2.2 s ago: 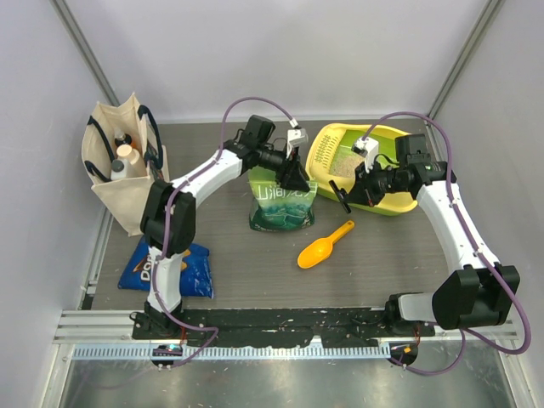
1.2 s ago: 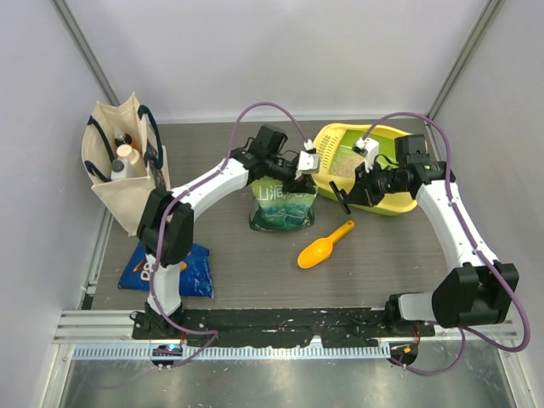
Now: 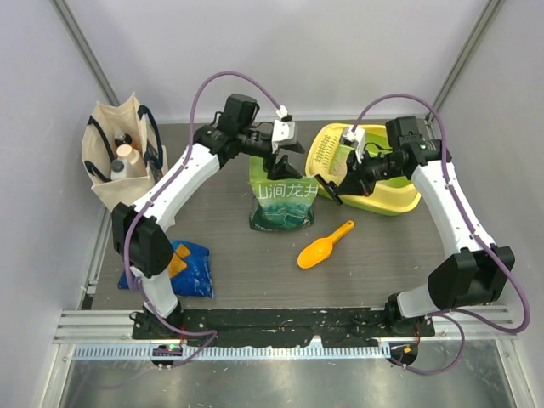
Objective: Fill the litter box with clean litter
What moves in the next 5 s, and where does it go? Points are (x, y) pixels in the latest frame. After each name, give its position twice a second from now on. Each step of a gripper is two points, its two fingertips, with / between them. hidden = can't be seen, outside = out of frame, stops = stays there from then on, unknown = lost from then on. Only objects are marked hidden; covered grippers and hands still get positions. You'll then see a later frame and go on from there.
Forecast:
black bag clip: (330, 189) (314, 185) (312, 178) (310, 172) (308, 167) (304, 163) (303, 163) (302, 162) (301, 158) stops
robot's left gripper: (305, 154)/(303, 177) (308, 166)/(305, 183) (305, 179)/(305, 179) (300, 171)/(300, 171) (302, 168)/(302, 168) (293, 163)/(293, 164) (293, 163)/(293, 164) (294, 159)/(293, 165) (294, 159)/(294, 163) stops
robot's right gripper: (337, 192)/(337, 192) (321, 188)/(321, 188) (319, 182)/(320, 180) (318, 179)/(323, 163) (313, 176)/(317, 161) (303, 173)/(306, 153) (298, 172)/(301, 157) (297, 168)/(299, 163) (296, 164)/(298, 159) (297, 163)/(302, 151) (296, 157)/(301, 145)

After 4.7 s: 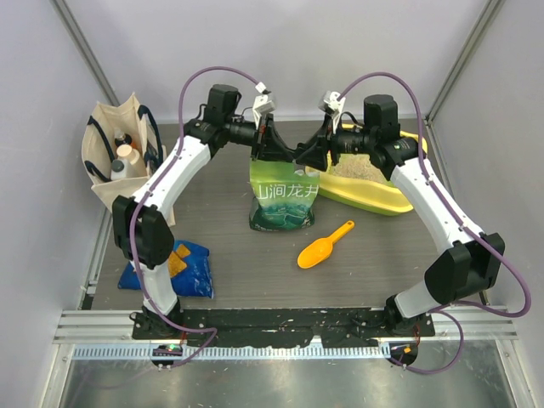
black bag clip: (300, 154) (301, 155) (303, 158) (321, 164) (324, 175) (323, 176) (324, 169) (323, 167) (325, 172) (334, 172) (337, 180)
robot's left gripper: (293, 158)/(293, 158) (294, 159)/(294, 159) (292, 152)/(293, 163) (284, 145)/(287, 158) (292, 175)/(290, 186) (298, 182)/(294, 197) (303, 178)/(298, 194) (301, 179)/(296, 195) (300, 183)/(299, 193) (301, 187)/(301, 191) (301, 189)/(301, 190)
robot's right gripper: (297, 161)/(302, 148) (296, 157)/(300, 146) (299, 148)/(300, 146) (320, 157)/(321, 154) (320, 175)/(321, 172) (319, 177)/(319, 174) (321, 165)/(322, 162) (320, 166)/(321, 163) (319, 172)/(320, 170) (332, 170)/(333, 168) (335, 181)/(335, 178)

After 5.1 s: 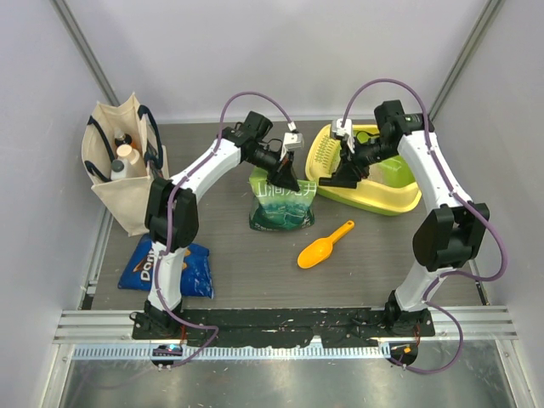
black bag clip: (337, 181) (331, 180) (323, 181) (316, 182) (308, 183) (302, 184) stops
robot's left gripper: (301, 189)/(301, 190) (301, 189)/(300, 190) (301, 189)/(301, 190) (294, 183)/(294, 189) (273, 183)/(273, 185) (273, 185)/(273, 186) (272, 186)/(272, 186) (269, 180)/(270, 185) (248, 153)/(256, 169) (225, 151)/(244, 164) (212, 136)/(237, 142)
robot's right gripper: (333, 181)/(334, 177) (327, 180)/(327, 177) (318, 182)/(318, 179) (309, 184)/(309, 181) (305, 183)/(305, 180) (296, 184)/(296, 181) (293, 184)/(293, 181) (292, 184)/(292, 180) (289, 181)/(296, 167) (314, 151)/(338, 144) (332, 147)/(359, 142)

